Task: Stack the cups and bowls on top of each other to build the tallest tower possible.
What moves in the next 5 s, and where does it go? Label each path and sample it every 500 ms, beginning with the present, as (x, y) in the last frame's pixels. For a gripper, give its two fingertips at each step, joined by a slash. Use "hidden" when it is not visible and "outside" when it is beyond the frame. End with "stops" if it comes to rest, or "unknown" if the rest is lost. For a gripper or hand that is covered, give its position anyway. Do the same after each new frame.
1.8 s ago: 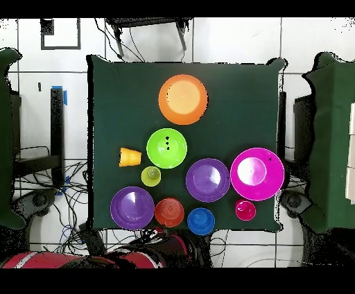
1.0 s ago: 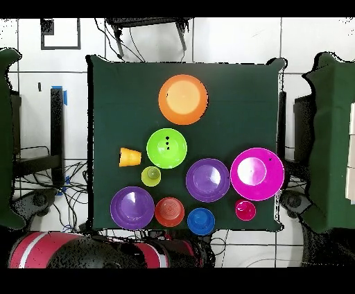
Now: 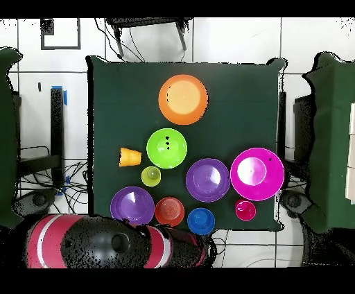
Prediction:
small red bowl: (169, 212) (169, 212) (170, 209) (169, 205) (168, 201) (168, 199) (168, 198) (169, 196) (169, 192) stops
gripper: (177, 225)/(185, 231) (178, 224)/(186, 230) (179, 222)/(186, 229) (176, 219)/(183, 226) (171, 214)/(177, 221) (168, 214)/(175, 221) (169, 215)/(176, 222) (167, 212)/(174, 220) (165, 207)/(172, 215) (164, 204)/(171, 211) (166, 200)/(173, 208)

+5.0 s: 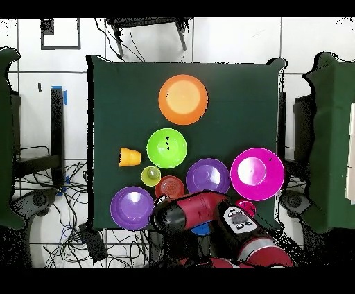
small red bowl: (170, 190) (170, 190) (170, 190) (170, 190) (169, 191) (167, 202) (169, 208) (172, 210) (173, 210) (169, 209) (166, 211)
gripper: (166, 200)/(173, 208) (166, 200)/(173, 207) (168, 196)/(176, 203) (171, 195)/(179, 202) (168, 201)/(175, 207) (167, 208)/(175, 213) (173, 210)/(181, 215) (179, 210)/(187, 216) (181, 210)/(188, 216) (178, 208)/(185, 214) (175, 206)/(183, 212)

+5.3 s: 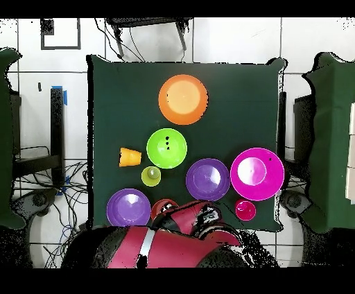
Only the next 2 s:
small red bowl: (165, 213) (163, 212) (160, 208) (164, 203) (172, 198)
gripper: (174, 206)/(182, 212) (174, 208)/(175, 208) (174, 209)/(174, 209) (178, 203)/(178, 203) (187, 199)/(187, 199)

